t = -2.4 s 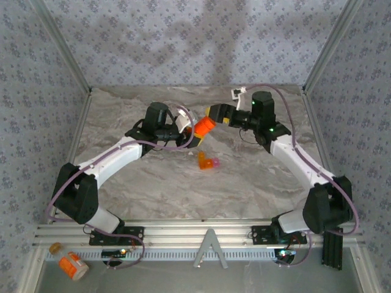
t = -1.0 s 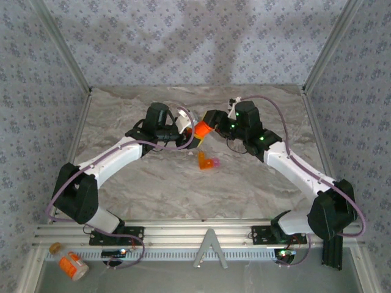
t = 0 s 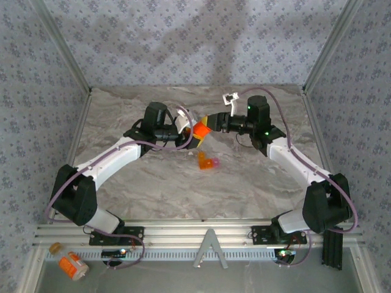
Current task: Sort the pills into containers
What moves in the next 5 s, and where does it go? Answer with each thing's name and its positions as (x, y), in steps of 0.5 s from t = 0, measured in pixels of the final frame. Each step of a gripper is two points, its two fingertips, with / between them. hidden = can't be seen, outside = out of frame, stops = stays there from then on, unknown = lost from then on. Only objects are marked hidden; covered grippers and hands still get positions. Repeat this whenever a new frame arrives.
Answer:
robot's right gripper: (202, 120)/(207, 119) (205, 118)/(209, 120) (204, 117)/(209, 118) (204, 111)/(213, 115) (211, 110)/(223, 122) (203, 114)/(215, 124) (203, 114)/(210, 121) (202, 115)/(207, 117) (202, 117)/(206, 117) (203, 117)/(207, 117) (206, 118)/(209, 116)

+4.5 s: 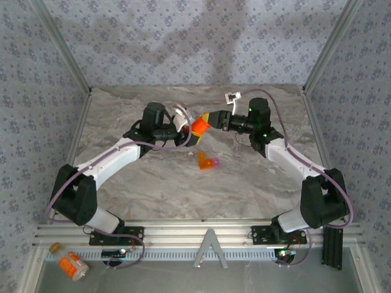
orange pill bottle: (195, 130) (196, 130) (195, 128) (193, 129) (190, 129) (187, 131) (185, 136) (183, 141) (182, 146) (183, 150) (183, 155)
orange bottle cap: (205, 121) (208, 120) (211, 116) hidden hidden hidden hidden hidden hidden hidden hidden
robot's left gripper: (197, 126)/(201, 135) (199, 127)/(203, 136) (197, 126)/(201, 135) (191, 128)/(196, 136) (188, 127)/(194, 135) (187, 127)/(193, 134) (186, 127)/(192, 134) (181, 135)/(188, 142) (180, 145)/(187, 151) (182, 150)/(189, 156) (182, 154)/(189, 159)
robot's right gripper: (203, 117)/(207, 117) (206, 118)/(209, 117) (209, 114)/(211, 113) (233, 128)/(240, 130) (243, 145)/(252, 147) (242, 151)/(251, 154) (239, 145)/(253, 150) (226, 150)/(236, 153) (224, 159)/(229, 161) (219, 160)/(224, 161) (216, 161)/(221, 162)

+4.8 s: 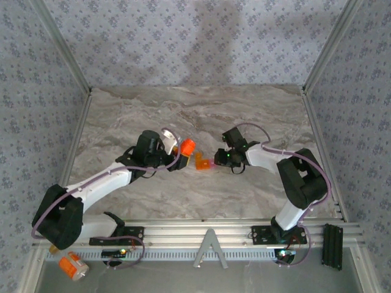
orange pill bottle: (183, 152) (183, 160) (184, 167) (185, 170) (187, 169) stops
robot's left gripper: (182, 152)/(189, 158) (183, 159)/(190, 164) (182, 170)/(189, 175) (184, 173)/(190, 178) (186, 171)/(193, 175) (186, 172)/(192, 176) (186, 171)/(193, 176) (185, 169)/(192, 175) stops

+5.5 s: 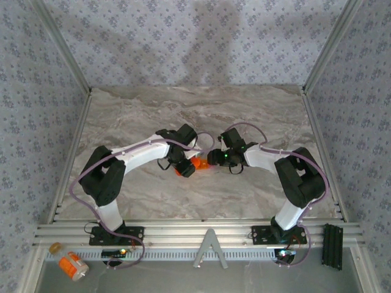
orange pill bottle: (188, 167) (188, 167) (188, 167) (188, 167) (189, 167) (188, 166) (188, 162) (185, 157) (184, 152) (183, 148) (183, 146)
robot's left gripper: (182, 166)/(189, 173) (183, 166)/(189, 174) (183, 165)/(190, 173) (183, 165)/(189, 173) (183, 165)/(189, 173) (184, 163)/(190, 171) (184, 160)/(191, 168) (183, 157)/(191, 164) (180, 152)/(188, 157) (179, 147)/(188, 152) (179, 146)/(188, 151)

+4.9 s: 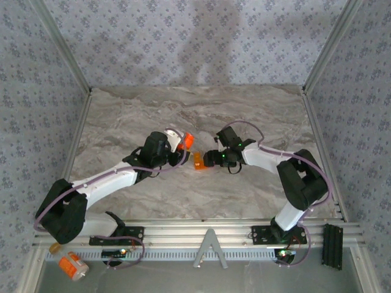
orange pill bottle: (183, 146) (183, 145) (183, 142) (185, 135) (187, 130) (189, 128) (189, 128) (189, 128) (189, 128) (192, 131) (194, 136)
orange bottle cap: hidden hidden hidden hidden (243, 156) (243, 156) (243, 156) (243, 156) (243, 156) (240, 142) (231, 133)
robot's left gripper: (179, 146)/(188, 151) (178, 146)/(187, 151) (178, 144)/(187, 149) (184, 134)/(192, 140) (186, 126)/(194, 134) (188, 125)/(195, 133) (188, 125)/(195, 134) (188, 125)/(195, 134) (187, 125)/(195, 133) (189, 126)/(197, 134) (197, 135)/(203, 144)
robot's right gripper: (207, 162)/(221, 163) (205, 161)/(219, 161) (212, 155)/(226, 156) (234, 146)/(250, 149) (236, 153)/(252, 156) (237, 155)/(251, 157) (237, 154)/(250, 155) (237, 154)/(249, 155) (237, 155)/(249, 156) (238, 150)/(247, 151) (226, 119)/(234, 120)

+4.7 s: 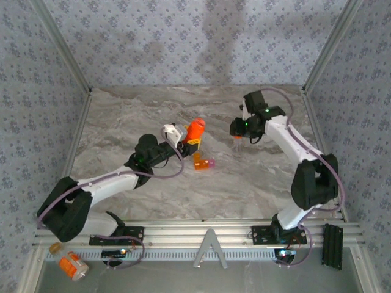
orange pill bottle: (194, 134) (195, 138) (196, 143) (197, 145) (197, 145) (197, 145) (196, 145) (196, 143) (198, 139) (195, 127) (197, 125)
orange bottle cap: (238, 133) (227, 133) (216, 133) (209, 133) (209, 136) (208, 136) (206, 135) (205, 133) (205, 129) (202, 116) (203, 113)
robot's left gripper: (193, 130)/(200, 138) (197, 137)/(203, 146) (199, 141)/(204, 151) (197, 140)/(202, 150) (198, 140)/(202, 150) (199, 141)/(203, 151) (196, 140)/(201, 149) (194, 139)/(199, 148) (197, 133)/(203, 143) (196, 124)/(202, 133) (201, 123)/(204, 131)
robot's right gripper: (233, 133)/(242, 134) (222, 120)/(229, 121) (209, 126)/(215, 127) (208, 133)/(214, 133) (207, 137)/(212, 137) (206, 138)/(211, 138) (203, 136)/(208, 137) (199, 134)/(207, 136) (198, 128)/(209, 133) (216, 121)/(228, 122) (206, 111)/(217, 108)

